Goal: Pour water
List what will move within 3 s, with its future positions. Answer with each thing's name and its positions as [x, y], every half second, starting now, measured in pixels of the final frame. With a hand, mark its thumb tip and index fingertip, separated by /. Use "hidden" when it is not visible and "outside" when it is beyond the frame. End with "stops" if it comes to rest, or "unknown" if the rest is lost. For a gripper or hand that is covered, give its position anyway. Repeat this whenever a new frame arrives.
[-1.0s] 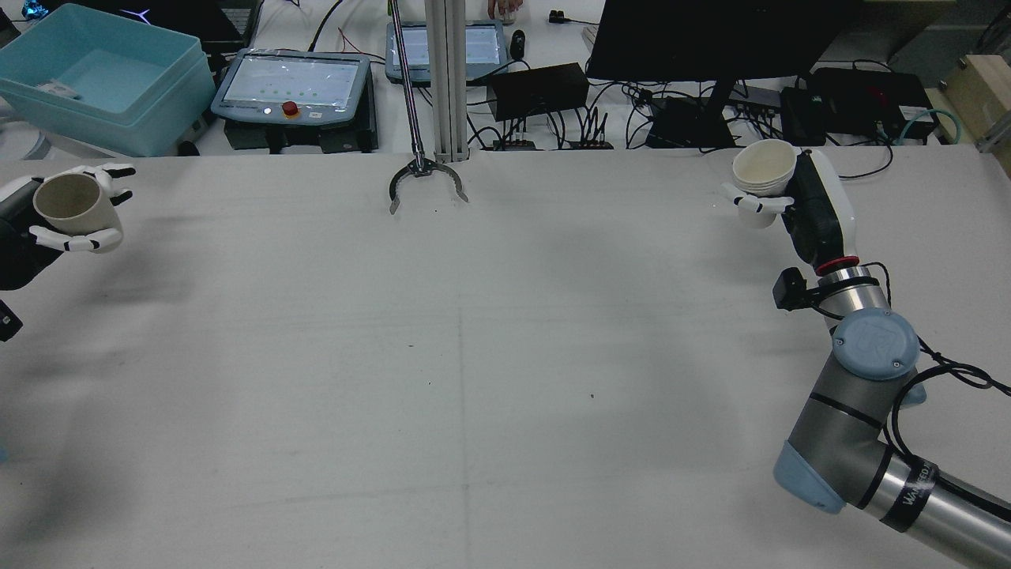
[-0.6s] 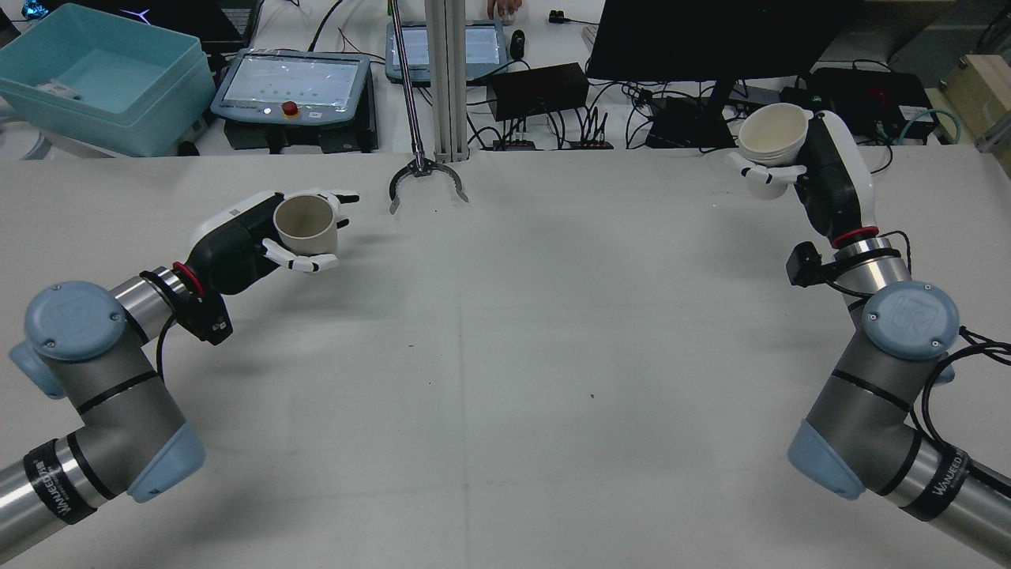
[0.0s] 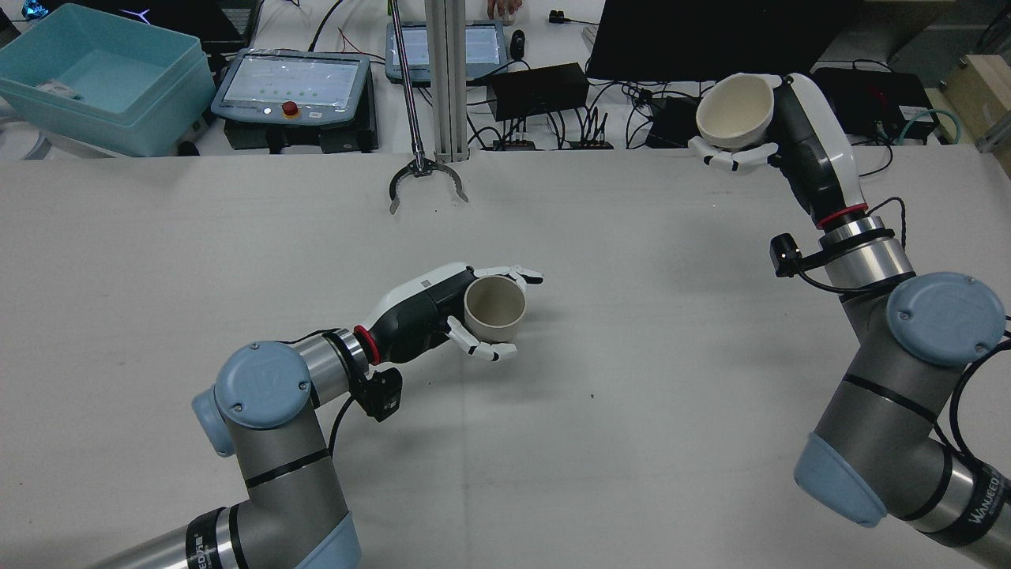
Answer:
beige cup: [494, 310] [521, 326] [522, 327] [504, 299] [406, 241] [208, 198] [106, 212]
white paper cup: [736, 119] [647, 158] [571, 245] [565, 243] [661, 157] [781, 111] [788, 160]
left robot hand: [515, 351]/[542, 278] [539, 367]/[569, 293] [543, 367]/[571, 295] [526, 338]/[553, 265] [429, 276]/[454, 203] [238, 226]/[257, 159] [142, 237]/[158, 168]
right robot hand: [693, 144]/[709, 101] [627, 211]/[624, 129] [565, 292]/[554, 209] [560, 288]/[550, 208] [638, 198]/[639, 132] [740, 138]/[751, 98] [755, 174]/[766, 144]

